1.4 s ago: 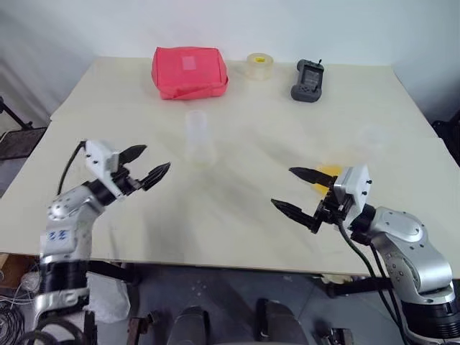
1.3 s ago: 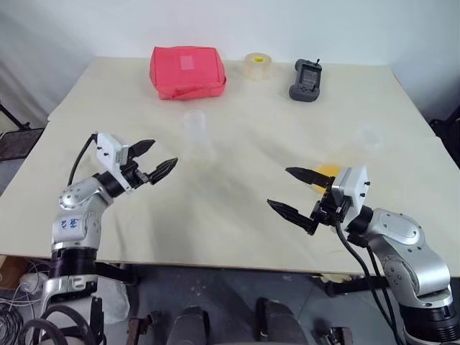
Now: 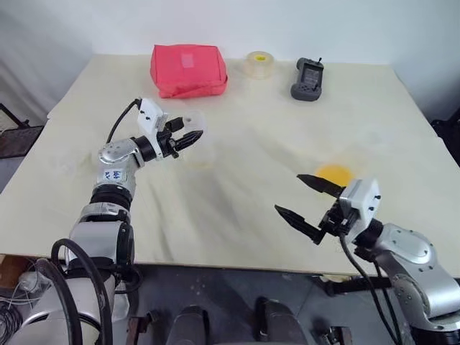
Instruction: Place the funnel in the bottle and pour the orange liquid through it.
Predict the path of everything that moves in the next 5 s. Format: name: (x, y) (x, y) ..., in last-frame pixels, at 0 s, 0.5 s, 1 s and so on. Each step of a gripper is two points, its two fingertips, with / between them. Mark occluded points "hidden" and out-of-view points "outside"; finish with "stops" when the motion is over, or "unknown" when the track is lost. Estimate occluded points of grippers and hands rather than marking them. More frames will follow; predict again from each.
translucent conical flask: (198, 141) (233, 161) (247, 179) (244, 186) stops
clear plastic funnel: (73, 166) (73, 166) (73, 166) (73, 166) (73, 166) (73, 166) (73, 166) (73, 166) (73, 166) (73, 166) (84, 160)
left gripper: (191, 119)/(203, 131) (234, 138)/(241, 158) (250, 151)/(256, 174) (244, 153)/(252, 184) (211, 152)/(223, 179) (172, 152)/(190, 174) (110, 156)/(138, 169) (59, 159)/(95, 165) (55, 161)/(90, 164) (60, 164)/(83, 165) (77, 162)/(81, 164)
right gripper: (296, 175)/(275, 205) (317, 183)/(300, 215) (319, 184)/(300, 214) (319, 180)/(300, 211) (309, 177)/(292, 211) (296, 175)/(283, 213) (277, 178)/(269, 220) (261, 180)/(257, 224) (260, 172)/(254, 216) (260, 167)/(252, 211) (262, 164)/(254, 208)

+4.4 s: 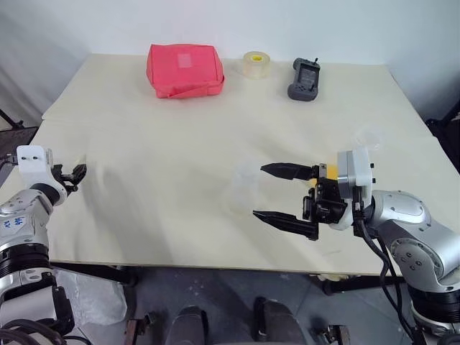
clear plastic funnel: (73, 166) (76, 164) (111, 148) (176, 125) (219, 122) (238, 136) (240, 145) (246, 155) (247, 160) stops
left gripper: (56, 164)/(86, 165) (70, 166)/(75, 168) (102, 147)/(105, 149) (170, 127)/(172, 130) (210, 126)/(210, 131) (225, 135)/(225, 140) (225, 143)/(224, 149) (236, 141)/(230, 156) (234, 131)/(218, 167) (205, 131)/(201, 167) (180, 150)/(180, 182)
right gripper: (260, 168)/(252, 211) (260, 165)/(251, 209) (273, 163)/(264, 206) (277, 170)/(267, 210) (293, 189)/(278, 225) (299, 185)/(280, 220) (299, 180)/(278, 215) (302, 178)/(279, 212) (322, 176)/(295, 204) (367, 169)/(330, 184) (390, 153)/(350, 159)

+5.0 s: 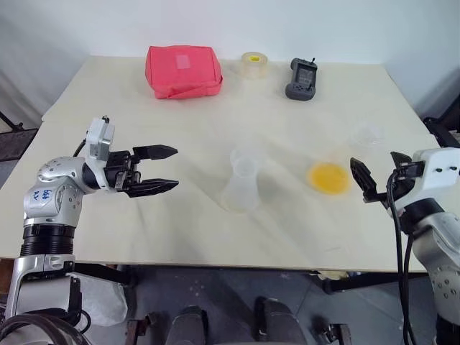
large clear plastic bottle: (349, 160) (349, 160) (339, 141) (321, 131) (303, 121) (288, 112) (287, 105) (285, 98) (284, 97) stops
left gripper: (178, 151)/(179, 183) (180, 154)/(183, 185) (186, 144)/(188, 178) (192, 147)/(193, 180) (197, 149)/(198, 183) (201, 151)/(201, 185) (198, 153)/(198, 186) (194, 155)/(195, 188) stops
right gripper: (391, 152)/(351, 157) (374, 134)/(339, 136) (362, 108)/(327, 114) (324, 104)/(299, 122) (287, 101)/(272, 130) (257, 99)/(250, 137) (253, 99)/(251, 138) (247, 101)/(250, 140) (245, 104)/(250, 143) (241, 108)/(248, 145) (240, 109)/(250, 145)

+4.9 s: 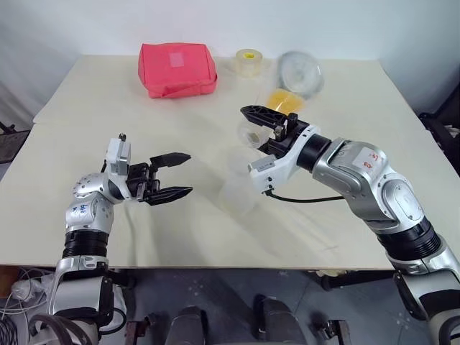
large clear plastic bottle: (283, 94) (284, 92) (285, 90) (285, 88) (282, 87) (279, 85) (277, 84) (276, 89) (275, 96) (287, 109) (302, 129)
left gripper: (191, 156)/(193, 188) (192, 155)/(193, 187) (193, 154)/(194, 186) (193, 154)/(195, 185) (194, 154)/(195, 185) (194, 155)/(195, 185) (194, 155)/(195, 185) (195, 155)/(196, 186) (196, 155)/(197, 186) (195, 153)/(198, 182) (193, 149)/(200, 175)
right gripper: (240, 109)/(249, 145) (241, 110)/(251, 145) (241, 111)/(253, 144) (240, 112)/(254, 144) (238, 111)/(252, 144) (236, 111)/(250, 143) (233, 111)/(248, 144) (233, 110)/(246, 145) (234, 109)/(243, 147) (265, 101)/(259, 135) (306, 103)/(286, 124)

